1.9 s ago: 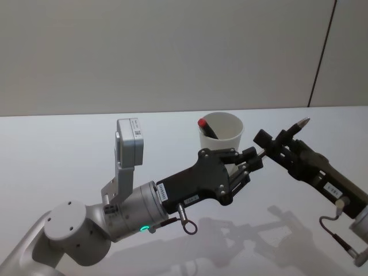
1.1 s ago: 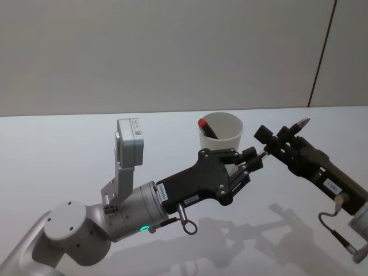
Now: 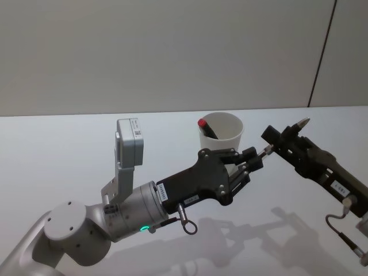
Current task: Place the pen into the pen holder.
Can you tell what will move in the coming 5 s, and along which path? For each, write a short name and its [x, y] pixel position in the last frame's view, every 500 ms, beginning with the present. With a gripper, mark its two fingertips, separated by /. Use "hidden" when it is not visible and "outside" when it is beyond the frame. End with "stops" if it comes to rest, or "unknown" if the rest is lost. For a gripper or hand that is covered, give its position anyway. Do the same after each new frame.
black and silver pen: [271, 148] [271, 149] [271, 151] [271, 151] [271, 151] [285, 143] [298, 134] [306, 103] [297, 85] [283, 82] [264, 85]
robot's left gripper: [256, 153]/[260, 159] [256, 153]/[260, 159] [256, 153]/[260, 159] [256, 149]/[264, 161] [252, 141]/[271, 170] [249, 138]/[272, 174] stops
robot's right gripper: [267, 129]/[286, 128] [273, 129]/[282, 129] [278, 130]/[281, 130] [278, 130]/[281, 130] [278, 130]/[281, 130] [281, 128]/[285, 128] [305, 113]/[309, 113] [316, 81]/[321, 81] [301, 62]/[307, 60] [283, 63]/[290, 61] [260, 68]/[266, 65]

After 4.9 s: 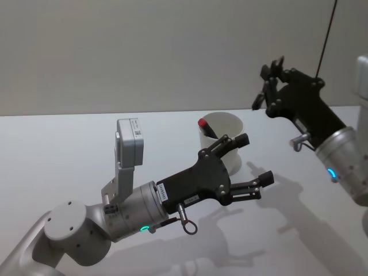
black and silver pen: [267, 84] [249, 91] [238, 108] [228, 146] stops
robot's left gripper: [249, 138]/[272, 174] [249, 138]/[272, 174] [249, 138]/[272, 174] [249, 138]/[272, 174] [249, 138]/[272, 174] [249, 138]/[272, 174] [249, 138]/[272, 174] [247, 137]/[271, 172] [233, 129]/[260, 159] [214, 121]/[245, 147] [192, 113]/[225, 135]
robot's right gripper: [265, 67]/[271, 64] [245, 75]/[251, 72] [234, 85]/[240, 82] [224, 90]/[238, 84] [215, 94]/[246, 81] [231, 84]/[267, 72] [257, 78]/[295, 70] [270, 85]/[308, 77] [281, 120]/[320, 109] [283, 127]/[322, 115] [283, 128]/[322, 115]

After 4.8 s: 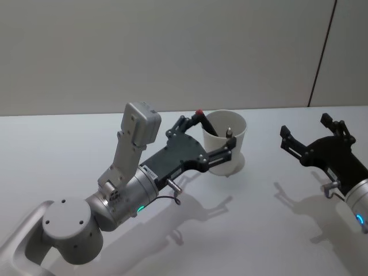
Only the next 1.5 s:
robot's left gripper: [201, 116]/[233, 140] [179, 107]/[213, 128] [156, 98]/[193, 117] [153, 97]/[190, 116]

